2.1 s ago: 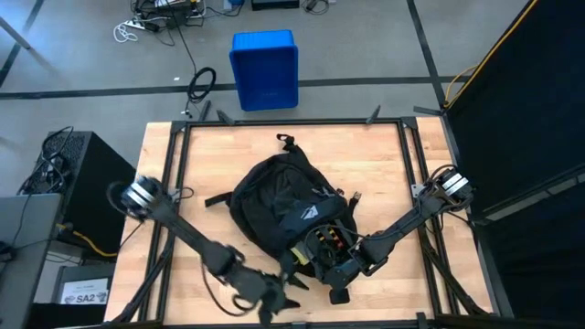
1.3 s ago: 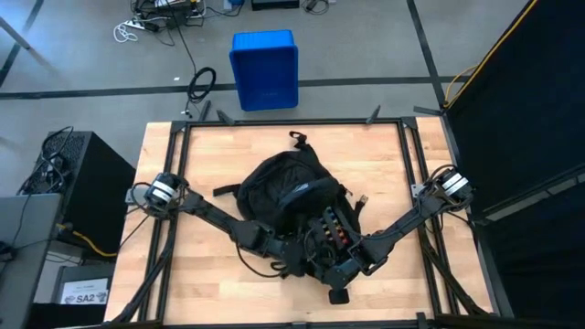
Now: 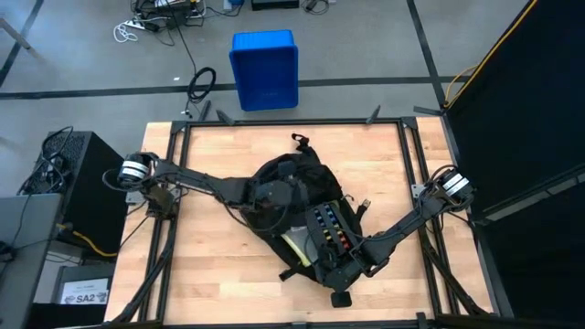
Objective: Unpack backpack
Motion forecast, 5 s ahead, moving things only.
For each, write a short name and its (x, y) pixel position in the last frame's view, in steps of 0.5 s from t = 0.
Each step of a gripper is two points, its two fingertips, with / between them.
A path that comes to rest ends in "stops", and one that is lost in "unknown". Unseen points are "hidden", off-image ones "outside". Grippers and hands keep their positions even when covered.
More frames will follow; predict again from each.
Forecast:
black backpack: (298, 211) (298, 213) (298, 214) (298, 214) (298, 215) (298, 215) (298, 215) (298, 215) (298, 213) (297, 208) (292, 192)
gray case of colored markers: (328, 230) (325, 232) (326, 235) (327, 238) (327, 239) (327, 239) (327, 239) (327, 239) (327, 237) (325, 230) (313, 211)
gray pouch with yellow edge: (305, 239) (303, 238) (305, 240) (306, 242) (306, 243) (306, 243) (306, 243) (306, 243) (306, 240) (304, 233) (293, 211)
robot's left gripper: (313, 183)/(315, 195) (269, 163)/(272, 169) (258, 163)/(260, 167) (274, 201)/(274, 205) (288, 210)/(288, 220) (297, 209)/(298, 226) (297, 223)/(297, 240) (302, 245)/(300, 263) (314, 223)/(315, 230) (307, 186)/(307, 187) (286, 145)/(286, 146)

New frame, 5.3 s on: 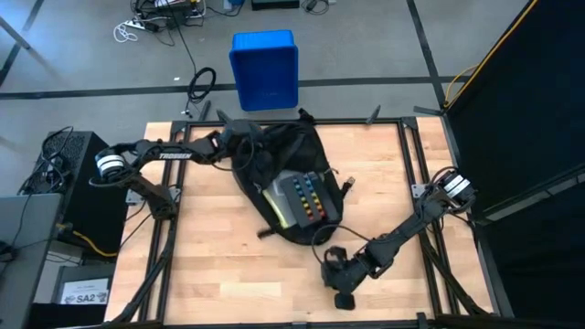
black backpack: (289, 182) (289, 187) (290, 193) stops
gray case of colored markers: (306, 199) (305, 206) (304, 212) (312, 213) stops
gray pouch with yellow edge: (287, 198) (287, 205) (286, 212) (292, 214) stops
slim dark case: (324, 196) hidden hidden (332, 210) stops
robot's left gripper: (274, 142)/(274, 143) (275, 154)/(275, 154) (273, 164)/(274, 165) (279, 168)/(280, 171) (279, 153)/(280, 161) (284, 178)/(282, 188) (290, 195)/(290, 203) stops
robot's right gripper: (327, 287)/(327, 287) (313, 265)/(313, 265) (304, 187)/(304, 187) (301, 166)/(301, 166) (300, 168)/(300, 168) (299, 168)/(299, 168) (295, 171)/(295, 171) (295, 175)/(295, 174) (315, 175)/(315, 174) (340, 198)/(340, 198) (343, 205)/(344, 203)

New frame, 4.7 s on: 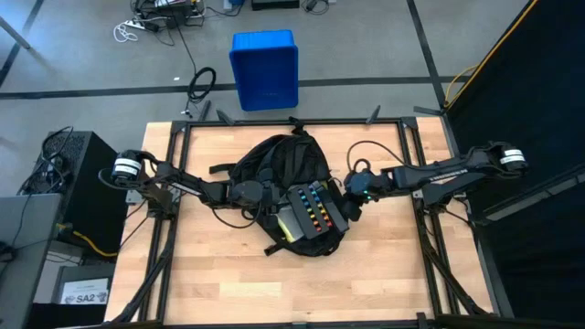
black backpack: (290, 194) (290, 194) (290, 194) (290, 194) (288, 193) (286, 191) (285, 189) (285, 186) stops
gray case of colored markers: (312, 210) (312, 210) (312, 210) (310, 211) (308, 210) (307, 206) (306, 205) (307, 202) (307, 198) stops
slim dark case: (332, 207) (332, 207) (332, 207) (329, 204) (322, 201) (319, 197) (319, 196) stops
robot's left gripper: (291, 193)/(292, 201) (291, 194)/(292, 202) (291, 194)/(292, 202) (291, 194)/(292, 202) (291, 194)/(292, 202) (290, 194)/(291, 202) (294, 211)/(292, 219) (303, 208)/(299, 215) (299, 200)/(291, 210) (303, 198)/(297, 208) (307, 201)/(303, 209)
robot's right gripper: (343, 198)/(343, 197) (344, 203)/(345, 200) (348, 218)/(350, 213) (340, 225)/(341, 218) (327, 216)/(329, 210) (325, 208)/(327, 202) stops

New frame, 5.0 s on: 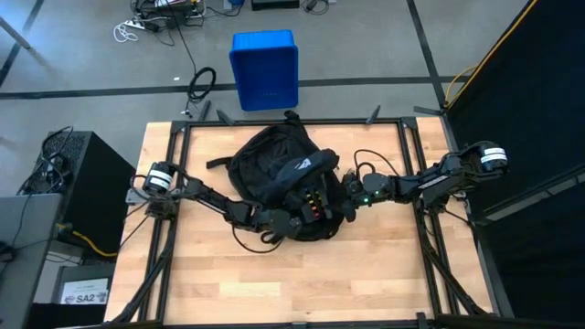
black backpack: (284, 182) (283, 182) (280, 186) (278, 190) (278, 194) (277, 198) (275, 201) (272, 203) (269, 203) stops
gray case of colored markers: (308, 196) (306, 196) (305, 201) (306, 207) (308, 211) (310, 215) (310, 219) (309, 223) (306, 223) (303, 222) (301, 221)
gray pouch with yellow edge: (291, 203) (291, 204) (291, 210) (291, 215) (291, 219) (292, 223) (291, 225) (289, 227) (286, 226) stops
slim dark case: (322, 193) (321, 192) (321, 197) (321, 201) (320, 203) (320, 206) (317, 207) (312, 208) (308, 207) stops
robot's left gripper: (307, 201)/(303, 209) (306, 203)/(303, 209) (305, 211)/(303, 217) (307, 215)/(306, 222) (306, 225)/(306, 232) (302, 224)/(303, 231) (301, 225)/(303, 234) (302, 228)/(304, 237) (287, 220)/(290, 228) stops
robot's right gripper: (326, 208)/(328, 202) (326, 207)/(328, 202) (327, 208)/(328, 202) (326, 206)/(328, 201) (330, 206)/(332, 201) (329, 204)/(331, 200) (327, 203)/(329, 199) (326, 203)/(327, 199) (323, 205)/(323, 201) (329, 222)/(326, 218) (326, 215)/(324, 212)

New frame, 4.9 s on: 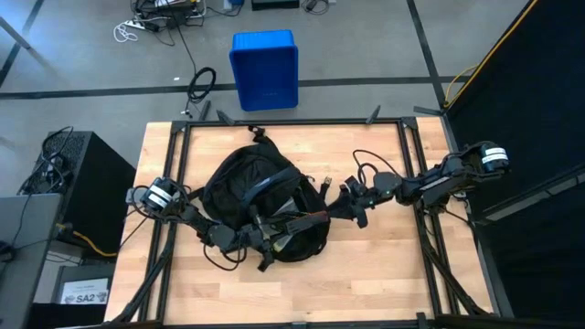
gray case of colored markers: (303, 221) (297, 221) (295, 221) (295, 221) (295, 221) (295, 221) (294, 222) (292, 223) stops
robot's right gripper: (326, 215)/(324, 211) (313, 217)/(313, 216) (306, 215)/(306, 214) (308, 215)/(307, 214) (308, 201)/(308, 200) (318, 216)/(318, 214) (312, 218)/(312, 217) (309, 220)/(309, 218) (304, 220)/(304, 219) stops

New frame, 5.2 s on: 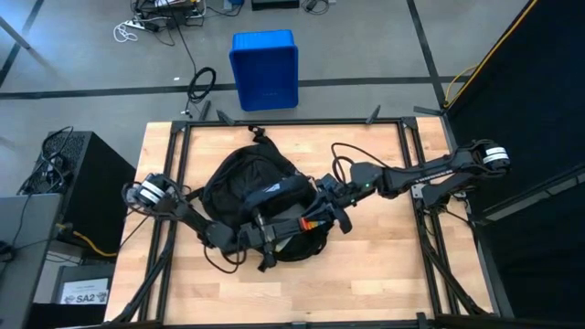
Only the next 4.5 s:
black backpack: (266, 202) (263, 207) (262, 211) (262, 212) (262, 212) (262, 213) stops
gray case of colored markers: (292, 227) (295, 230) (295, 233) (295, 235) (295, 236) (296, 235) (297, 234) (301, 231) (316, 224) (331, 216)
gray pouch with yellow edge: (284, 225) (279, 231) (275, 234) (274, 236) stops
slim dark case: (305, 207) hidden hidden hidden hidden hidden hidden hidden hidden (303, 233)
robot's left gripper: (290, 221)/(293, 230) (288, 224)/(290, 235) (283, 226)/(285, 238) (283, 228)/(284, 239) (283, 229)/(284, 240) (283, 230)/(284, 241) (283, 229)/(284, 241) (284, 226)/(285, 238) (282, 217)/(288, 243) (277, 215)/(285, 237)
robot's right gripper: (302, 218)/(301, 216) (305, 217)/(303, 215) (321, 222)/(319, 220) (331, 227)/(330, 224) (343, 240)/(341, 236) (311, 245)/(311, 228) (306, 249)/(304, 231) (300, 240)/(297, 227) (313, 237)/(312, 224) (336, 223)/(341, 213)

